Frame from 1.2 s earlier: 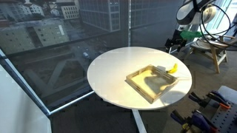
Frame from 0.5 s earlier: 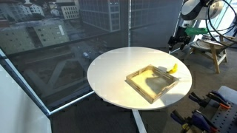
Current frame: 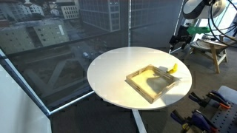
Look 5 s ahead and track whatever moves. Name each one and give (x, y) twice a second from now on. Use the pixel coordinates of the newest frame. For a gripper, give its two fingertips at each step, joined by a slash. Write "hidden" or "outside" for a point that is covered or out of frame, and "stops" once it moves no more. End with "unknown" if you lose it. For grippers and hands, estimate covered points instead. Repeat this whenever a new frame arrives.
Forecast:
gripper: (182, 50)/(172, 50) (182, 50)/(172, 50) (181, 49)/(171, 50) (179, 47)/(169, 48) (178, 45)/(168, 46) (180, 44)/(170, 45) (183, 43)/(173, 44) (184, 43)/(175, 44) (186, 41)/(177, 42) (188, 39)/(179, 40) (190, 37)/(181, 39)

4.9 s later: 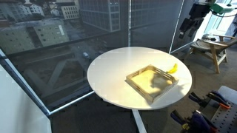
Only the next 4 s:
gripper: (189, 37)/(181, 39) (190, 36)/(182, 38) (193, 35)/(184, 37) (198, 35)/(190, 37) (202, 34)/(196, 36) (204, 32)/(197, 35) stops

